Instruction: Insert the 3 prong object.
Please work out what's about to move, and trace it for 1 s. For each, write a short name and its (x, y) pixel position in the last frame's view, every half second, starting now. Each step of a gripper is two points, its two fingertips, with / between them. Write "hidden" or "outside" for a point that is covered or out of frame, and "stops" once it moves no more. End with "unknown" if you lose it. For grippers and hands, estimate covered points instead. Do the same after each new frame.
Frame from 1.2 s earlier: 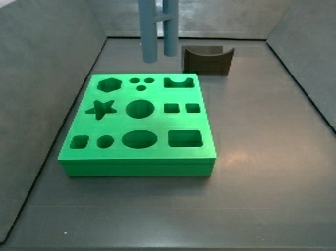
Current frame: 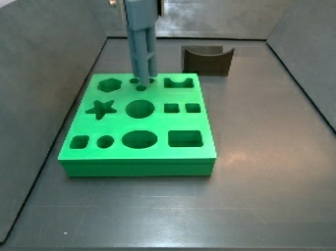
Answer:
blue three-prong peg: (142, 37) (140, 42) (138, 52)
robot gripper: (124, 24)/(161, 15) (123, 32)/(160, 24) (121, 49)/(156, 40)

